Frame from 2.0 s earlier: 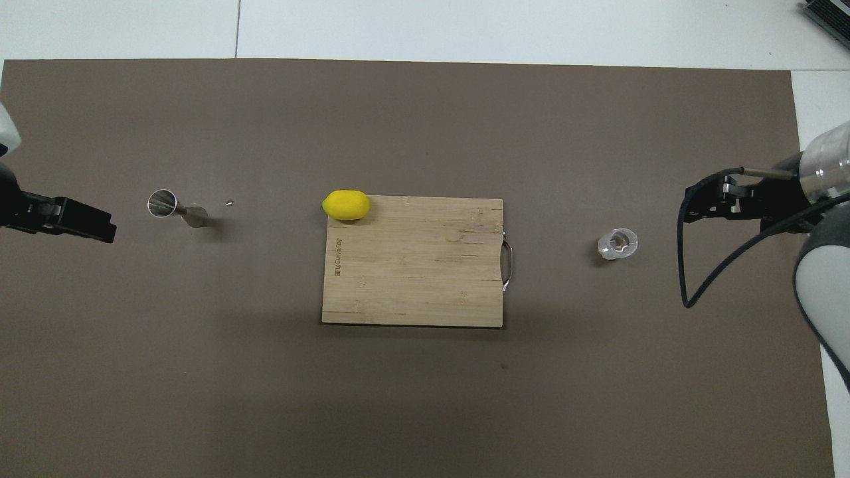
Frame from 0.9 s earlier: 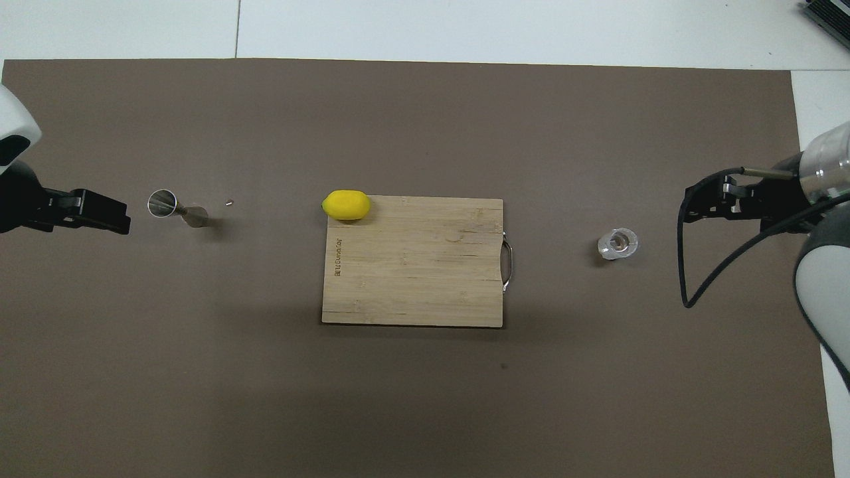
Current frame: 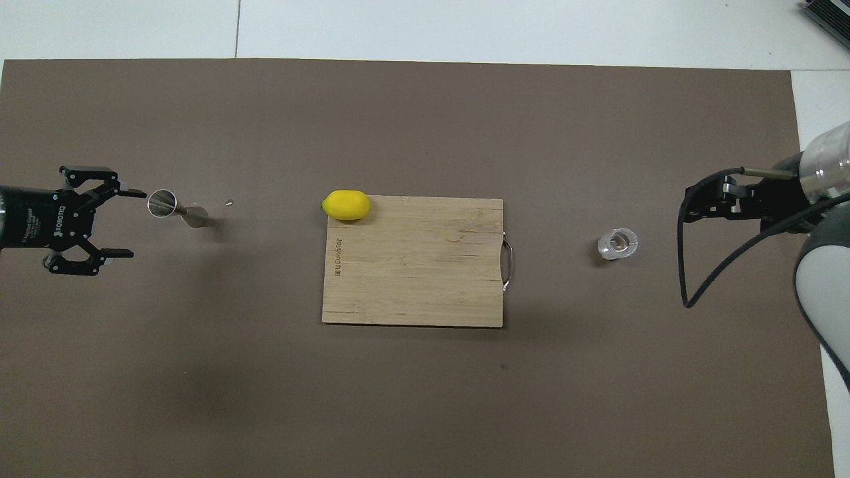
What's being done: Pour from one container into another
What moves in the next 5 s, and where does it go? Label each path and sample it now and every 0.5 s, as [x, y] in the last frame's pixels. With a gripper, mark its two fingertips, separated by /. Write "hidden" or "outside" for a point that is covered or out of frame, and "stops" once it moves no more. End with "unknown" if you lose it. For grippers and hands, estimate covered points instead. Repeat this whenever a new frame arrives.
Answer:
steel jigger: [177, 208] [177, 208] [177, 208] [177, 208] [177, 208] [177, 208] [182, 203] [218, 185] [315, 181] [393, 195] [461, 212]
robot's left gripper: [137, 196]/[126, 251] [120, 190]/[140, 243] [133, 194]/[157, 237] [136, 188]/[163, 226] [143, 187]/[169, 222] [154, 190]/[174, 216] [164, 189]/[178, 209] [203, 156]/[213, 182] [323, 159]/[334, 187] [422, 192]/[437, 218] [460, 199]/[475, 223]
robot's right gripper: [761, 226]/[690, 214] [761, 226]/[690, 214] [761, 226]/[690, 214] [761, 226]/[690, 214] [761, 226]/[690, 214] [761, 226]/[690, 214] [761, 226]/[690, 214] [763, 226]/[691, 214] [774, 233]/[705, 206] [749, 242]/[709, 188] [694, 238]/[675, 183]

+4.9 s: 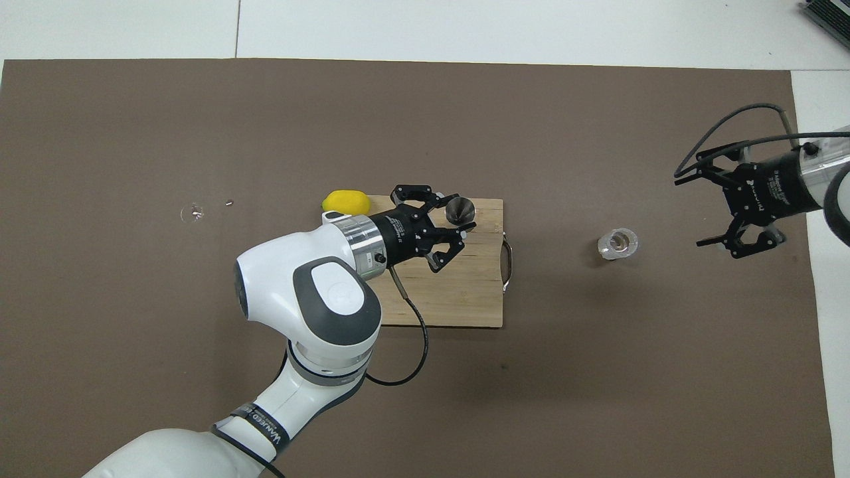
small clear glass: [618, 244] [618, 244] [618, 244] [618, 244] [618, 244] [618, 244] [620, 239] [585, 220] [539, 214] [502, 211] [489, 214]
robot's left gripper: [456, 197]/[471, 221] [463, 202]/[478, 226] [458, 206]/[472, 230] [442, 196]/[468, 241] [429, 159]/[453, 216] [315, 95]/[338, 162] [210, 96]/[203, 159] [155, 170]/[95, 201] [99, 237]/[22, 231] [82, 247]/[1, 240] [83, 245]/[3, 238]
robot's right gripper: [699, 239]/[678, 184] [669, 237]/[660, 185] [647, 247]/[643, 198] [642, 255]/[639, 210] [621, 264]/[620, 219] [615, 265]/[614, 225] [613, 250]/[613, 225] [579, 234]/[579, 207] [534, 231]/[534, 204] [503, 228]/[502, 200] [491, 233]/[489, 205]

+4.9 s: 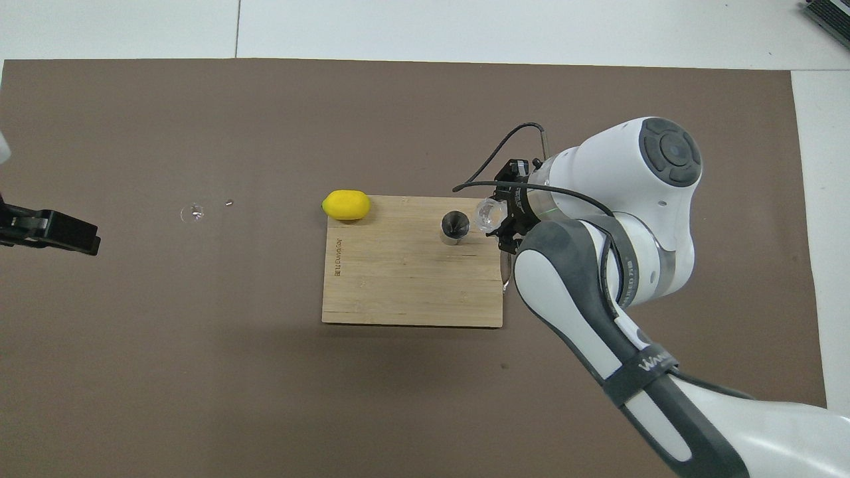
small clear glass: [489, 214] [487, 219] [472, 218] [469, 218] [468, 217] [474, 213] [484, 209] [494, 204] [525, 208] [581, 223] [599, 237]
robot's left gripper: [84, 246]/[5, 239] [72, 242]/outside [67, 242]/outside [67, 242]/outside [67, 242]/outside [68, 242]/outside [68, 230]/outside [71, 228]/outside [76, 228]/outside stops
robot's right gripper: [491, 232]/[489, 204] [489, 232]/[484, 204] [483, 229]/[476, 201] [485, 228]/[476, 201] [483, 226]/[474, 199] [480, 227]/[473, 199] [487, 222]/[483, 193] [494, 219]/[493, 190] [538, 231]/[536, 205] [575, 236]/[574, 211] [595, 251]/[593, 227]

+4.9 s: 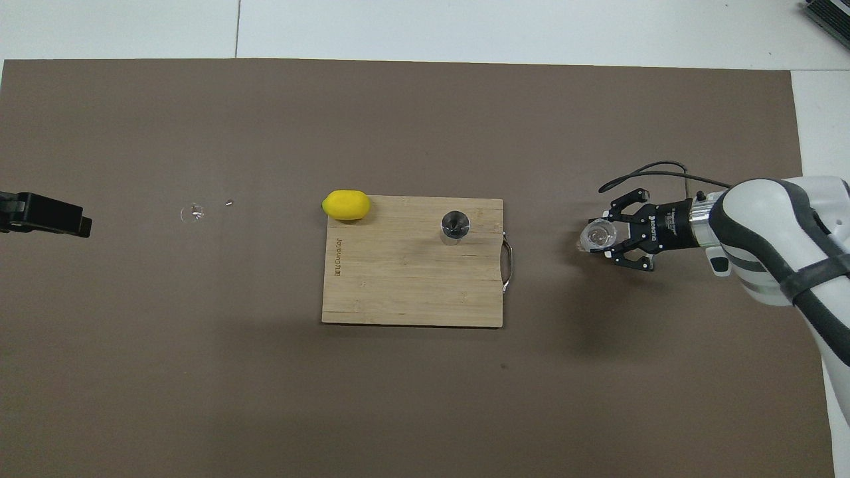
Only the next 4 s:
robot's right gripper: [592, 249]/[591, 225] [598, 253]/[597, 228] [621, 262]/[620, 216] [650, 264]/[640, 215] [629, 260]/[590, 227] [657, 240]/[603, 224] [721, 223]/[654, 212] [731, 232]/[661, 229] [733, 231]/[663, 229]

